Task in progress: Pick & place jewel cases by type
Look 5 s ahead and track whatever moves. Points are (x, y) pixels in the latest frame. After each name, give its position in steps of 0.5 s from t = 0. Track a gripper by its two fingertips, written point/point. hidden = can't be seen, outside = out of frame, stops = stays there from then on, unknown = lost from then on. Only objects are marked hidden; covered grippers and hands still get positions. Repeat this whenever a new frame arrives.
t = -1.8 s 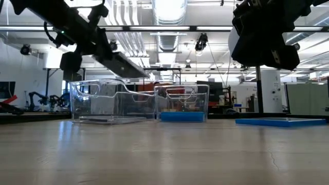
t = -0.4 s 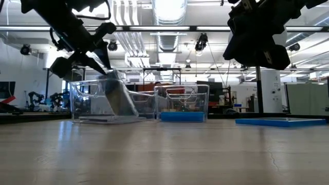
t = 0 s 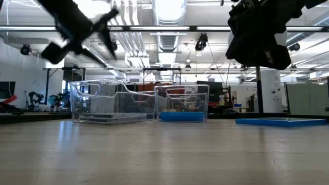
clear CD jewel case: hidden hidden hidden hidden (326, 128) (309, 129) (296, 129) (285, 128) (269, 128) (257, 129) (220, 131)
robot's left gripper: (107, 65)/(114, 58) outside outside outside outside outside outside outside (131, 7)/outside (146, 17)/(152, 3) (102, 64)/(110, 55)
robot's right gripper: (229, 58)/(229, 58) outside outside outside outside outside outside outside (301, 112)/(301, 112) (288, 120)/(288, 120) (249, 116)/(249, 116)

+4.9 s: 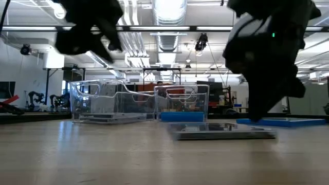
clear CD jewel case: (223, 131) (212, 132) (199, 134) (187, 138) (188, 141) (186, 142) (191, 142) (211, 141) (245, 138) (264, 105) (259, 126)
robot's left gripper: (116, 54)/(123, 44) (79, 73)/(88, 58) (81, 76)/(94, 51) (119, 150)/(141, 127) (89, 149)/(108, 137) (69, 172)/(92, 160) (108, 162)/(129, 147) (141, 140)/(157, 122) (161, 115)/(175, 92) (187, 62)/(197, 32) (201, 46)/(207, 18)
robot's right gripper: (254, 123)/(254, 123) (234, 112)/(234, 112) (211, 129)/(211, 129) (241, 134)/(241, 134) (251, 125)/(251, 125) (238, 117)/(238, 117) (269, 139)/(269, 139) (291, 149)/(291, 149) outside outside outside

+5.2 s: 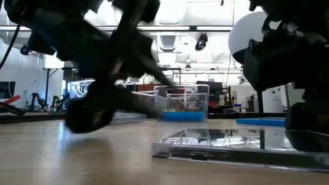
clear CD jewel case: (249, 148) (248, 148) (257, 132) (274, 105) (271, 94) (268, 84) (265, 124) (263, 154) (264, 154) (255, 154) (249, 155)
robot's left gripper: (171, 103)/(182, 81) (151, 139)/(167, 121) (178, 137)/(195, 117) (219, 35)/(228, 5) (230, 14)/outside outside outside (139, 123)/(152, 107) (138, 142)/(157, 126) (153, 140)/(172, 122) (157, 152)/(176, 134)

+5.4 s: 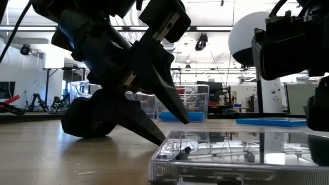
clear CD jewel case: (248, 155) (280, 85) (267, 95) (260, 95) (177, 60) (126, 45) (122, 70) (119, 88) (111, 112) stops
robot's left gripper: (171, 152)/(190, 133) (227, 68)/(239, 38) (224, 74)/(236, 45) (226, 67)/(227, 65) (175, 40)/(175, 40) (115, 27)/(115, 27) (116, 62)/(116, 62) (114, 74)/(116, 69) (96, 73)/(105, 67) (118, 17)/(124, 8) (135, 8)/outside
robot's right gripper: outside outside outside outside outside (290, 68)/(291, 79) (284, 70)/(290, 81) (266, 77)/(272, 86) (264, 79)/(268, 88) (284, 96)/(287, 96) (277, 118)/(284, 117)

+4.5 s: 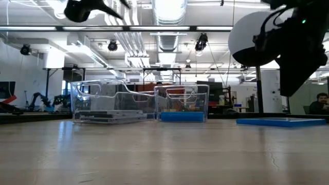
blue Blu-ray case: (281, 122) (276, 123) (253, 125) (241, 126) (187, 129) (154, 131) (158, 131) (145, 133) (137, 128) (161, 90) (186, 52)
robot's left gripper: (118, 17)/(124, 8) (135, 8)/outside (130, 11)/(136, 0) (120, 32)/(128, 22) (113, 70)/(124, 61) (111, 85)/(120, 78) (106, 118)/(115, 115) (89, 130)/(99, 123) (76, 146)/(88, 137) (92, 140)/(103, 129) (86, 107)/(96, 98)
robot's right gripper: (284, 96)/(287, 96) (277, 118)/(284, 117) (230, 103)/(237, 108) (260, 104)/(265, 104) (249, 124)/(253, 126) (236, 94)/(246, 107) (204, 118)/(227, 138) (183, 122)/(205, 139) (177, 138)/(201, 157) (156, 107)/(175, 129) (190, 67)/(190, 67)

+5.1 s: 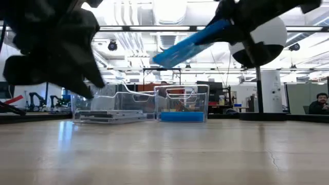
clear CD jewel case: (113, 116) (113, 116) (113, 116) (113, 116) (113, 116) (118, 116) (126, 116) (127, 116) (131, 116) stops
clear CD jewel case: (111, 112) (111, 112) (111, 112) (111, 112) (111, 112) (116, 112) (125, 112) (126, 112) (130, 112) stops
blue Blu-ray case: (191, 44) (183, 79) (176, 101) (180, 109) (180, 110) (180, 110) (180, 110) (182, 110) (187, 110) stops
clear plastic bin: (114, 102) (114, 102) (114, 102) (114, 102) (114, 102) (119, 102) (126, 103) (128, 103) (132, 103) stops
clear plastic bin: (181, 103) (181, 103) (181, 103) (181, 103) (181, 103) (181, 103) (181, 103) (183, 103) (188, 103) stops
robot's left gripper: (91, 96)/(100, 86) (118, 44)/(126, 33) (119, 12)/(124, 1) (109, 24)/(115, 15) (64, 65)/(68, 59) (119, 99)/(126, 97) (155, 68)/(160, 63) (93, 58)/(100, 56) (94, 96)/(101, 93) (97, 78)/(103, 74) (108, 8)/outside
robot's right gripper: (192, 49)/(192, 49) (189, 75)/(189, 75) (179, 91)/(185, 95) (202, 75)/(212, 80) (239, 87)/(239, 91) (226, 81)/(230, 85) (229, 79)/(233, 82) (194, 58)/(198, 63) (194, 62)/(199, 67) (209, 69)/(214, 72) (188, 14)/(191, 23)

